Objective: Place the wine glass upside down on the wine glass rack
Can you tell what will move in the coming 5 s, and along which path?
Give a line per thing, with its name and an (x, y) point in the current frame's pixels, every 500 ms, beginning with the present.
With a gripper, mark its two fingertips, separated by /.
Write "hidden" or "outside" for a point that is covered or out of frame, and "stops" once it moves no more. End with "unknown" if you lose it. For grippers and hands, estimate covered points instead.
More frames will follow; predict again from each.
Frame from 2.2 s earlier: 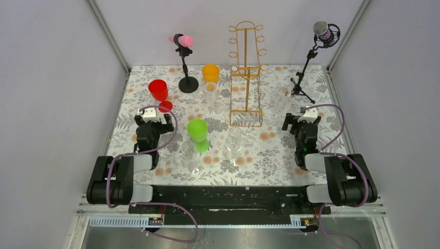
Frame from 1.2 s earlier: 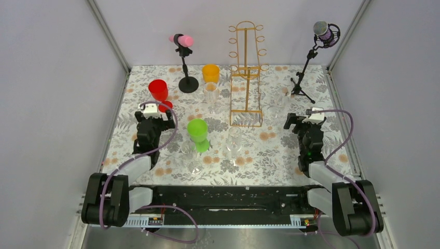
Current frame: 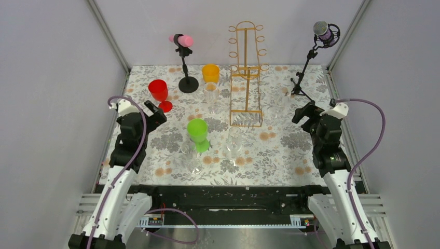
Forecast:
clear wine glass: (234, 148) (234, 148) (234, 148) (234, 148) (234, 148) (234, 148) (234, 148) (234, 148) (234, 148) (234, 139) (235, 126)
left gripper: (129, 110)/(148, 102) (137, 111)/(151, 104) (143, 115)/(154, 108) (162, 104)/(181, 112) (190, 107)/(205, 109) (219, 114)/(225, 103) (228, 120)/(233, 104) (229, 127)/(236, 110) (228, 133)/(235, 124) (222, 129)/(227, 123) (213, 120)/(219, 115)
right gripper: (293, 122)/(303, 129) (285, 125)/(299, 132) (269, 126)/(285, 130) (280, 132)/(294, 137) (284, 136)/(296, 141) (283, 138)/(296, 143) (282, 140)/(295, 145) (282, 142)/(294, 146) (282, 143)/(294, 147) (281, 136)/(295, 147) (279, 124)/(297, 145)

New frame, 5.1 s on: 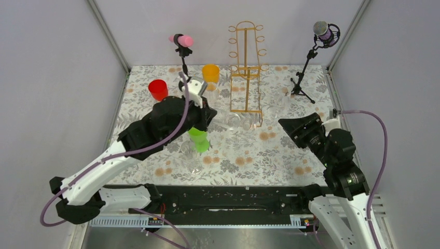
clear wine glass: (235, 122) (245, 117) (255, 120) (263, 122) (265, 123) (267, 124) (269, 126) (272, 128) (275, 128) (278, 129) (286, 124)
left gripper: (211, 118)/(217, 112) (219, 115)/(222, 111) (233, 118)/(235, 113) (241, 121)/(243, 116) (244, 122)/(246, 117) (248, 123)/(249, 118) (251, 127)/(252, 121) (252, 131)/(250, 124) (247, 135)/(239, 123) (242, 139)/(227, 122) (232, 146)/(214, 128)
right gripper: (278, 120)/(298, 144) (276, 117)/(274, 129) (279, 112)/(273, 125) (278, 112)/(274, 126) (278, 113)/(276, 126) (278, 114)/(278, 126) (278, 114)/(280, 126) (280, 114)/(282, 125) (285, 113)/(287, 123) (289, 111)/(292, 121) (290, 108)/(294, 116)

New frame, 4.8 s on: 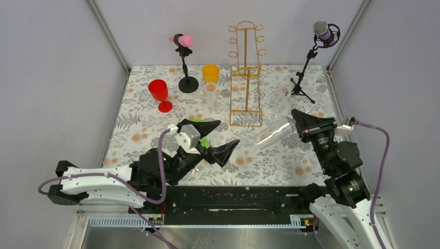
clear wine glass: (280, 129) (293, 117) (291, 96) (288, 70) (283, 55) (278, 47) (273, 45) (269, 47) (266, 49) (264, 50) (262, 51)
left gripper: (239, 141)/(221, 122) (224, 152)/(206, 135) (206, 155)/(189, 142) (201, 154)/(187, 149) (200, 151)/(188, 148) (201, 150)/(189, 146) (200, 150)/(189, 145) stops
right gripper: (291, 110)/(294, 120) (289, 105)/(293, 111) (283, 90)/(287, 94) (284, 61)/(288, 64) (281, 45)/(284, 49) (275, 38)/(278, 41) (271, 36)/(274, 39) (268, 37)/(271, 40) (265, 39)/(268, 41) (262, 41)/(265, 43) (261, 42)/(264, 44)

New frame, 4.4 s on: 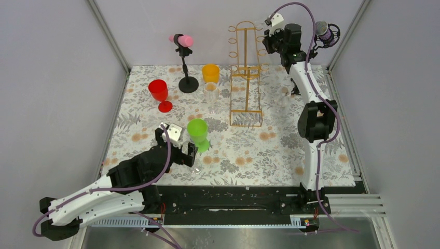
right gripper: (263, 41)/(265, 43) (261, 41)/(264, 44) (260, 42)/(262, 45) (260, 44)/(263, 46) (262, 44)/(264, 47) (262, 44)/(265, 47) (263, 43)/(266, 46) (266, 48)/(269, 51) (265, 48)/(268, 50) (263, 49)/(266, 52) (262, 51)/(265, 53)

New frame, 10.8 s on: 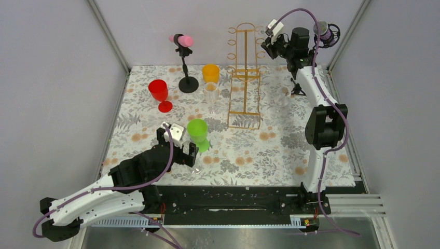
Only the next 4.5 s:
right gripper: (261, 45)/(263, 47) (260, 45)/(263, 48) (258, 48)/(261, 50) (257, 50)/(259, 52) (256, 50)/(259, 53) (257, 50)/(260, 53) (257, 52)/(260, 55) (257, 53)/(260, 57) (259, 56)/(264, 63) (262, 60)/(268, 69)

